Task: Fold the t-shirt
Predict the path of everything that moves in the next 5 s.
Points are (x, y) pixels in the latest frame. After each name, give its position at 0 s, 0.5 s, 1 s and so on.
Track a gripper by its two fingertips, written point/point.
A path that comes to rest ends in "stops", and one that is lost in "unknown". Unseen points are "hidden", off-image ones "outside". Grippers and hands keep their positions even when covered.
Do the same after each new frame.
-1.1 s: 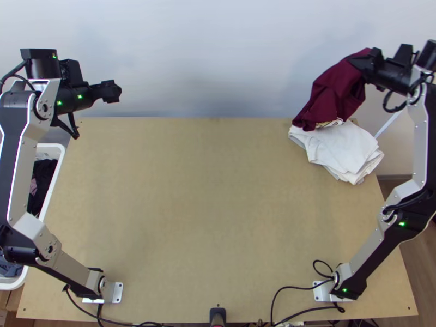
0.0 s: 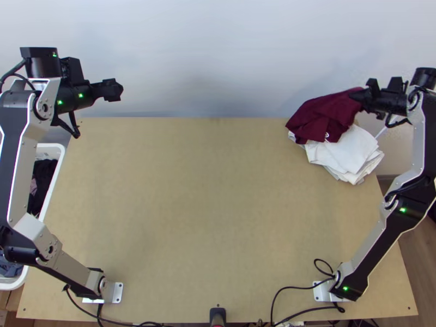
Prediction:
maroon t-shirt: (324, 117) (329, 126) (333, 133) stops
robot's left gripper: (114, 88)/(114, 88) (119, 87)/(119, 87) (119, 87)/(119, 87) (119, 87)/(119, 87) (117, 85)/(117, 85) (104, 81)/(104, 81) (83, 74)/(83, 74) (19, 38)/(19, 38) outside (69, 183)/(69, 183) (88, 195)/(88, 195)
robot's right gripper: (349, 95)/(349, 95) (358, 126)/(358, 126) (374, 138)/(374, 138) (376, 108)/(376, 108) (349, 127)/(349, 127) (366, 99)/(366, 99) (335, 116)/(335, 116) (399, 51)/(399, 51) outside (358, 176)/(358, 176) (337, 195)/(337, 195)

